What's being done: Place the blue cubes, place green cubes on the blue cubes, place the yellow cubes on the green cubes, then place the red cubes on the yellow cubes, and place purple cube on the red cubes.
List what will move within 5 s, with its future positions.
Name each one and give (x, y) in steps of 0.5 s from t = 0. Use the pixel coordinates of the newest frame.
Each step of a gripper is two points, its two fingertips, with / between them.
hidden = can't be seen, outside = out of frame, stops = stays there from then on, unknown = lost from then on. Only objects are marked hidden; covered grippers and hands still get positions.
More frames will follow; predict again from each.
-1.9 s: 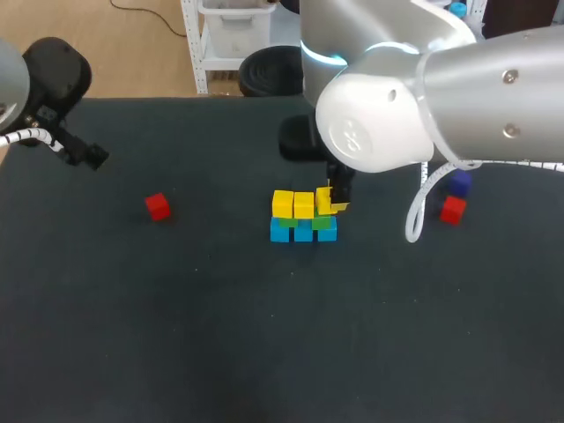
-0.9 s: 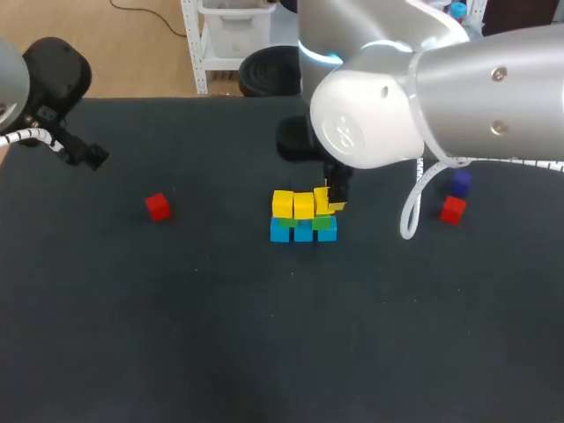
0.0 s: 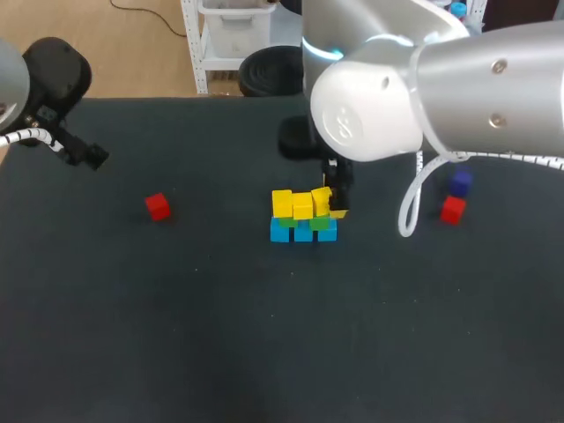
robot's right gripper: (336, 215)/(331, 190) (338, 216)/(332, 179) (335, 215)/(329, 176) (345, 214)/(350, 168) (360, 227)/(378, 176) (367, 232)/(386, 178) (368, 231)/(387, 177) (368, 231)/(386, 177) (371, 224)/(384, 184) (377, 204)/(378, 203) (378, 204)/(378, 204)

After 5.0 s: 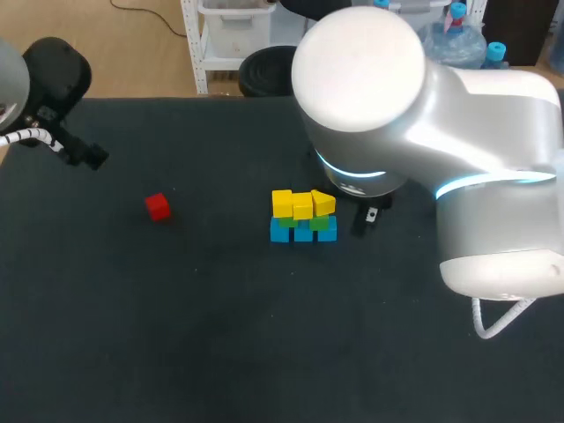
robot's right gripper: (378, 204)/(378, 204) (381, 210)/(381, 210) (370, 204)/(371, 204) (362, 197)/(362, 197) (353, 192)/(354, 192) (349, 193)/(349, 192) (353, 193)/(353, 193) (352, 195)/(352, 195) (351, 198)/(351, 197) stops

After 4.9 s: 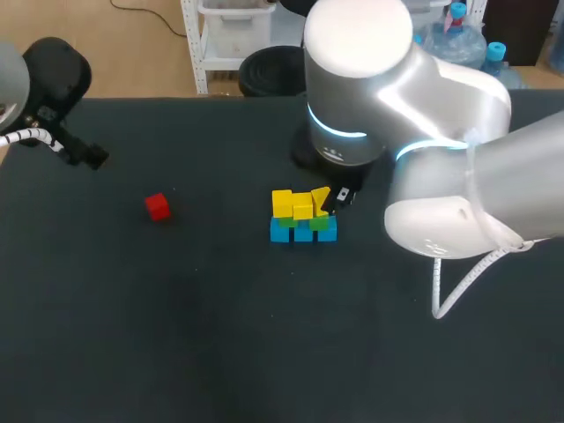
robot's right gripper: (348, 199)/(348, 199) (348, 201)/(348, 201) (347, 203)/(348, 202) (347, 204)/(347, 203) (347, 202)/(347, 202) (346, 202)/(347, 202) (344, 202)/(344, 201) (346, 206)/(346, 206) (341, 213)/(352, 196) (334, 225)/(359, 185) (334, 225)/(359, 185)

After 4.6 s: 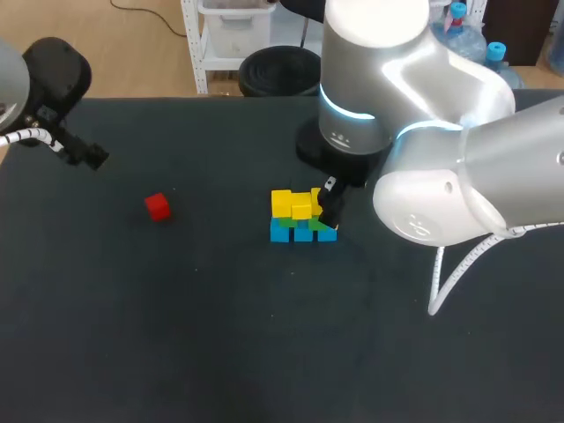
robot's right gripper: (334, 225)/(359, 185) (334, 225)/(359, 185) (334, 225)/(359, 185) (329, 226)/(354, 186) (349, 209)/(373, 169) (343, 212)/(378, 165) (380, 223)/(418, 176) (389, 216)/(429, 171) (427, 204)/(480, 165) (459, 226)/(517, 190) (459, 227)/(517, 191)

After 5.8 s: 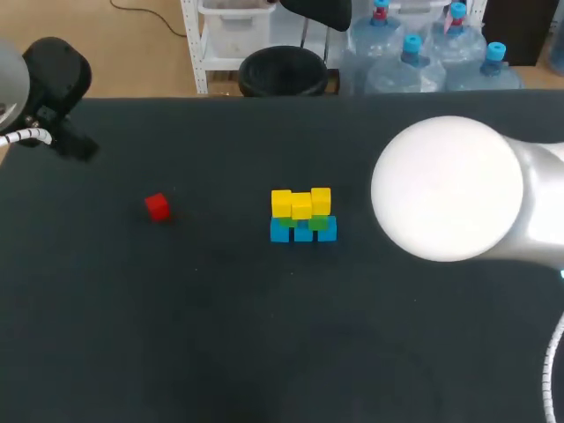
red cube: (158, 207) (158, 207) (158, 207) (158, 207) (158, 207) (158, 207) (158, 207) (158, 206) (172, 190) (188, 171) (214, 162)
robot's left gripper: (62, 123)/(89, 147) (42, 94)/(86, 137) (99, 142)/(117, 195) (123, 161)/(136, 208) (142, 174)/(160, 214) (148, 186)/(166, 223) (150, 192)/(164, 221) (154, 200)/(160, 212) (166, 175)/(169, 189) (179, 152)/(179, 168) (217, 150)/(216, 166)

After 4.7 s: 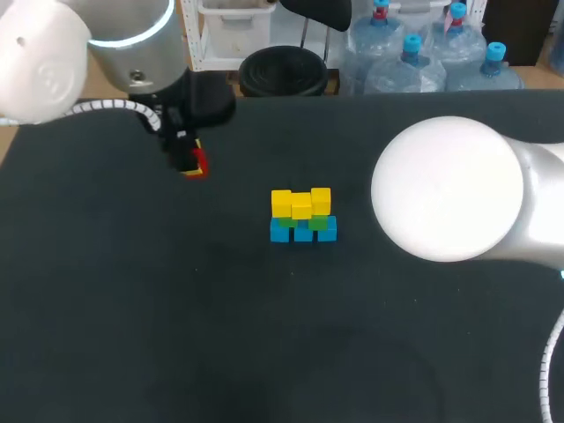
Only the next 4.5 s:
red cube: (195, 164) (225, 162) (246, 165) (251, 168) (264, 172) (276, 176) (284, 179) (288, 180) (289, 183) (290, 185)
robot's left gripper: (194, 153)/(194, 170) (226, 154)/(224, 170) (247, 151)/(244, 168) (255, 158)/(251, 176) (262, 164)/(258, 182) (278, 172)/(275, 189) (290, 169)/(287, 185) (290, 172)/(288, 188) (290, 175)/(288, 190) (291, 177)/(289, 192)
robot's right gripper: (459, 227)/(517, 191) (459, 227)/(517, 191) (459, 227)/(517, 191) (536, 165)/outside outside outside outside outside outside outside

